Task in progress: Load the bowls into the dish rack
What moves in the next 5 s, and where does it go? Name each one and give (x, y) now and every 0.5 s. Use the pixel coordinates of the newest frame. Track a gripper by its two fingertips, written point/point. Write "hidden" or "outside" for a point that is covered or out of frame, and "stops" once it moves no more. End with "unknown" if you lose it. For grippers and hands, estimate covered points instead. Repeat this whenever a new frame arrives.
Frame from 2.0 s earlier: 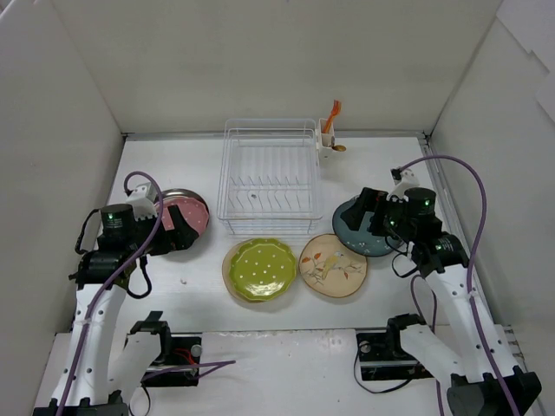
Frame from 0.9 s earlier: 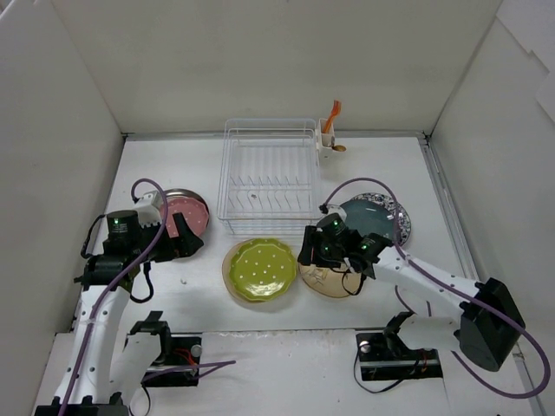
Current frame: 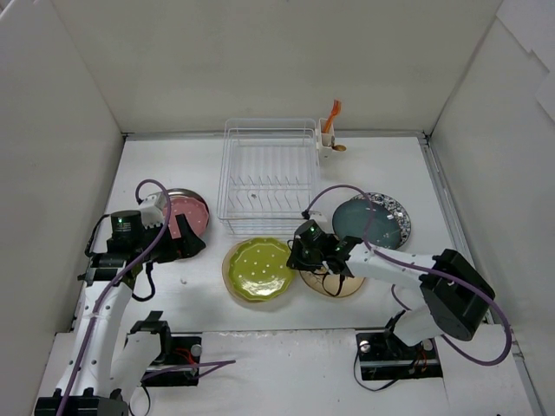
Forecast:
green polka-dot plate: (261, 269) (265, 271) (267, 277) (262, 272) (254, 262) (252, 257) (253, 250) (252, 235) (238, 184) (232, 171) (226, 160)
robot's left gripper: (177, 249)/(203, 244) (179, 249)/(205, 244) (191, 258)/(213, 250) (196, 256)/(217, 249) (202, 254)/(220, 247) (216, 251)/(230, 248) (227, 244)/(229, 243) (226, 232)/(227, 231) (208, 172)/(211, 171) (212, 161)/(216, 161) (210, 150)/(213, 151)
robot's right gripper: (289, 265)/(292, 265) (294, 264)/(296, 264) (295, 263)/(297, 263) (290, 258)/(292, 258) (283, 246)/(284, 247) (282, 241)/(283, 241) (281, 235)/(282, 235) (278, 212)/(290, 213) (304, 184)/(330, 188) (320, 200)/(348, 202) (326, 204)/(354, 206)

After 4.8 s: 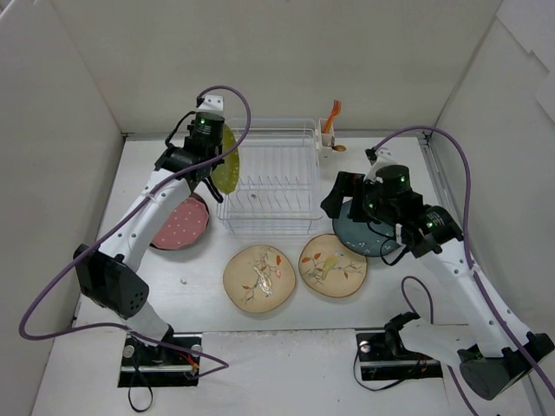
green polka-dot plate: (225, 159) (227, 161) (229, 161) (230, 162) (233, 169) (233, 178) stops
robot's left gripper: (207, 149)/(211, 149) (219, 151)/(222, 151) (216, 147)/(220, 148) (218, 147)/(221, 148) (223, 154)/(226, 154) (225, 170)/(229, 170) (211, 170)/(233, 171) (182, 172)/(210, 163) (175, 255)/(192, 235) (183, 262)/(192, 239) (180, 256)/(185, 237)
robot's right gripper: (323, 205)/(351, 206) (331, 203)/(359, 206) (336, 207)/(364, 210) (336, 210)/(365, 213) (336, 212)/(364, 215) (336, 216)/(364, 219) (336, 217)/(364, 219) (335, 218)/(362, 220) stops

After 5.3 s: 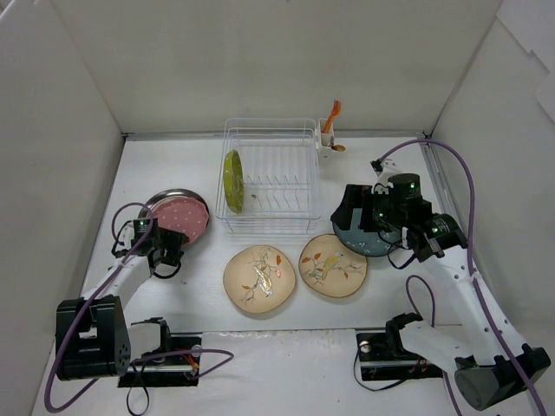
pink polka-dot plate: (177, 223) (179, 222) (180, 224) (173, 214) (170, 172) (210, 128) (258, 141) (249, 149) (247, 156) (246, 164) (242, 164)
robot's left gripper: (182, 250)/(185, 239) (179, 249)/(179, 246) (170, 249)/(170, 247) (152, 230)/(153, 228) (131, 181)/(133, 180) (178, 131)/(181, 130) (239, 124)/(242, 124) (247, 125)/(248, 126) (245, 134)/(246, 134) (242, 143)/(242, 143) (239, 137)/(239, 137)
robot's right gripper: (333, 218)/(360, 218) (332, 218)/(360, 218) (332, 218)/(359, 218) (332, 218)/(359, 218) (332, 216)/(359, 216) (334, 216)/(361, 216) (338, 221)/(366, 221) (342, 227)/(370, 228) stops

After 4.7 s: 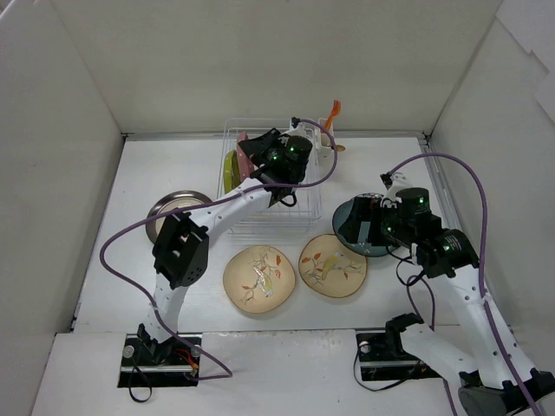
pink polka-dot plate: (245, 165) (241, 164) (238, 165) (239, 171) (240, 178) stops
robot's left gripper: (241, 142)/(241, 143) (237, 134)/(237, 134) (237, 138)/(237, 138) (239, 146)/(239, 146) (239, 157)/(239, 157) (231, 159)/(235, 162) (223, 154)/(236, 162) (216, 152)/(231, 161) (215, 149)/(235, 160) (216, 143)/(242, 155) (136, 179)/(164, 166)

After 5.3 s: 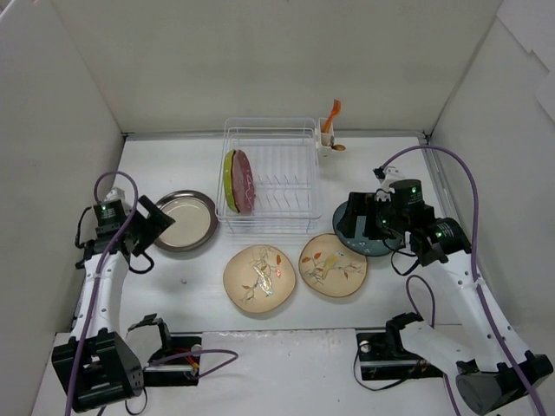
cream plate with metallic rim: (181, 221) (181, 221) (183, 219) (184, 212) (157, 177) (177, 160) (245, 174) (261, 179) (262, 185) (264, 191) (271, 201)
robot's left gripper: (154, 239)/(172, 221) (168, 253)/(178, 235) (176, 245)/(179, 237) (170, 231)/(170, 230) (138, 196)/(138, 196) (153, 176)/(153, 176) (224, 182)/(225, 181) (237, 185)/(238, 185) (242, 188)/(243, 188) (242, 189)/(244, 188) (221, 163)/(244, 149)
robot's right gripper: (338, 227)/(367, 227) (338, 226)/(366, 226) (338, 225)/(366, 225) (330, 228)/(358, 226) (291, 223)/(315, 209) (267, 223)/(287, 198) (264, 228)/(281, 200) (262, 235)/(278, 210) (260, 221)/(268, 209) (265, 215)/(265, 214) (270, 223)/(271, 222)

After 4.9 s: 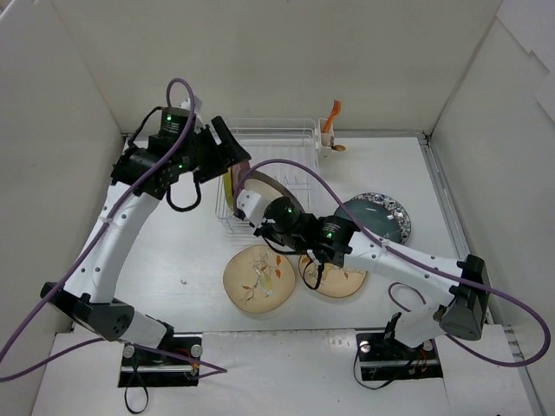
cream plate with metallic rim: (271, 206) (271, 178) (260, 170) (253, 163) (251, 167) (250, 165) (250, 172) (253, 178) stops
robot's left gripper: (230, 169)/(249, 158) (176, 187)/(208, 175) (169, 239)/(201, 232) (164, 248)/(196, 243) (163, 250)/(195, 246) (163, 249)/(196, 245) (163, 249)/(196, 245) (163, 249)/(196, 245) (163, 249)/(196, 245) (171, 248)/(202, 246) (236, 251)/(257, 248)
robot's right gripper: (269, 222)/(270, 221) (265, 189)/(265, 189) (247, 167)/(248, 167) (244, 157)/(245, 157) (243, 159)/(244, 159) (242, 156)/(242, 156) (241, 164)/(242, 164) (241, 169)/(245, 170) (235, 169)/(255, 168) (317, 183)/(345, 180) (353, 211)/(381, 211)

